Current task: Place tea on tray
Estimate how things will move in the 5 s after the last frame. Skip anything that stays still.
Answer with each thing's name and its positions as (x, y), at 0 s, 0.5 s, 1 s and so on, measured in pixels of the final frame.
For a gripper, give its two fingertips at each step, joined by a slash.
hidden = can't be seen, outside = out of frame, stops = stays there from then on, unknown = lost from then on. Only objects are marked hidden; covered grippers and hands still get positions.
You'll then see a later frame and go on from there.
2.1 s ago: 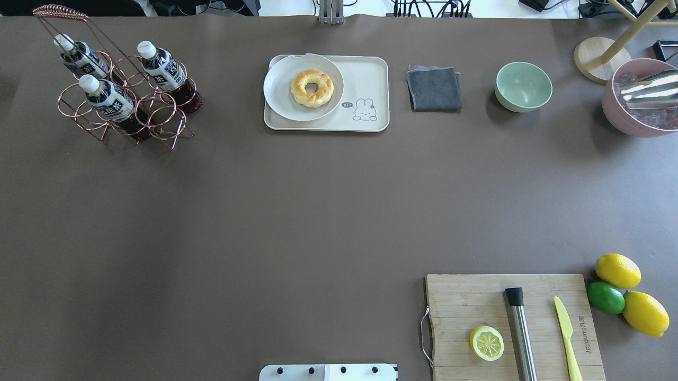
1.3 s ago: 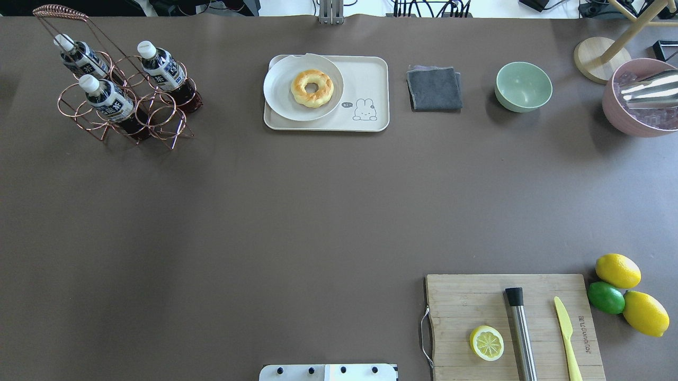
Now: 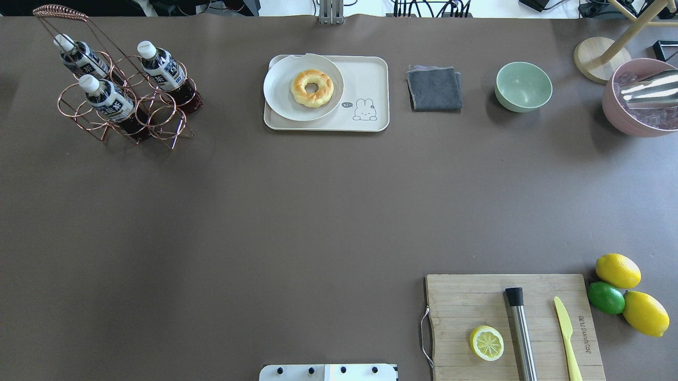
tea bottle with white cap: (118, 108) (118, 108) (118, 108) (118, 108) (118, 108) (118, 108) (117, 108) (115, 104) (103, 77) (123, 59) (199, 92)
robot's left gripper: outside outside outside outside/(45, 70) (62, 76)/(103, 84) (73, 78)/(109, 86) (87, 82)/(101, 85) (84, 77)/(99, 80) (51, 38)/(68, 40) (71, 6)/(90, 6) (176, 58)/(195, 58)

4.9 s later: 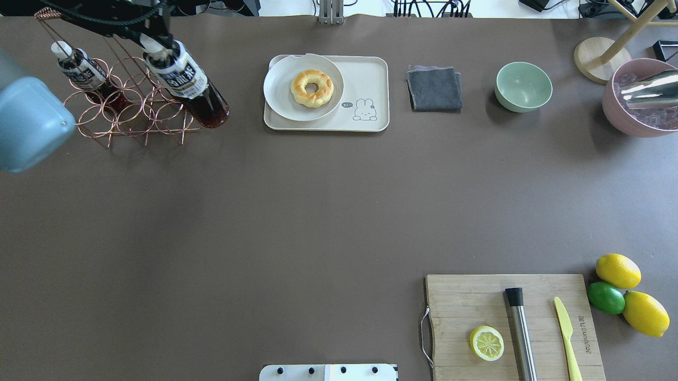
tea bottle with white cap: (188, 84) (261, 137) (310, 178) (318, 199) (319, 211) stops
robot's left gripper: (156, 45)/(175, 46) (259, 122)/(277, 123) (296, 154)/(314, 156) (306, 176)/(324, 179) (308, 187)/(326, 190) (307, 191)/(324, 194) (307, 192)/(324, 195) (300, 190)/(332, 196) (282, 171)/(331, 180) (193, 129)/(242, 142) (110, 102)/(157, 119)
robot's right gripper: outside outside outside outside outside outside outside outside outside (609, 134)/(648, 128) (450, 144)/(492, 145)

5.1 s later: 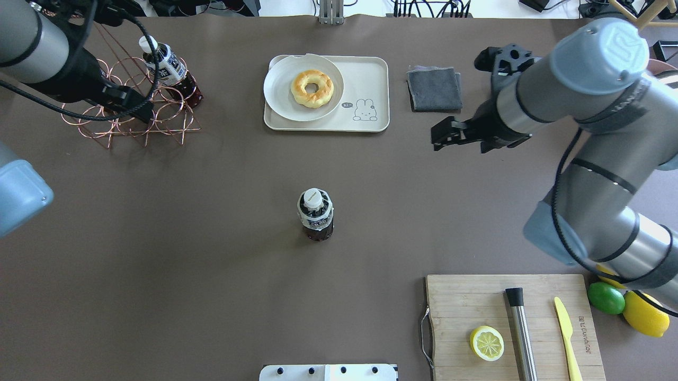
tea bottle with white cap: (317, 215) (317, 215) (317, 215) (317, 215) (317, 215) (315, 214) (329, 172) (349, 123) (366, 78) (375, 56) (372, 62)
robot's left gripper: (101, 100)/(148, 117) (23, 92)/(68, 114) (2, 96)/(45, 118) outside/(20, 130) outside/(16, 134) outside/(15, 133) outside outside outside stops
robot's right gripper: (437, 146)/(480, 148) (347, 165)/(393, 173) (303, 188)/(349, 195) (288, 202)/(329, 206) (297, 196)/(326, 198) (302, 195)/(320, 196) (310, 156)/(328, 158) (345, 74)/(362, 76) (363, 26)/(379, 27) (364, 28)/(380, 29) (364, 36)/(379, 38)

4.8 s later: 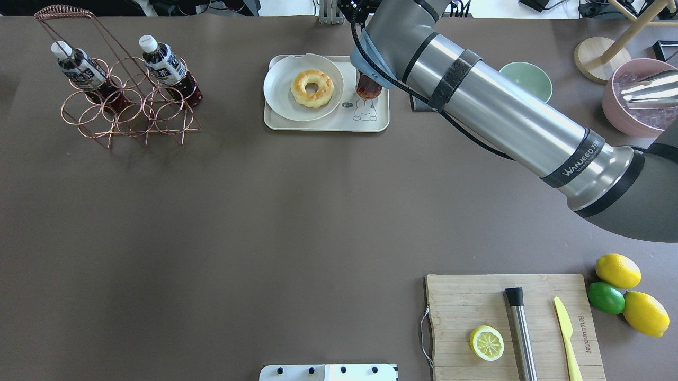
robot's right gripper: (363, 33)/(378, 34) (364, 38)/(379, 39) (363, 41)/(379, 42) (349, 22)/(393, 26) (436, 16)/(486, 19) (639, 77)/outside outside outside outside outside outside

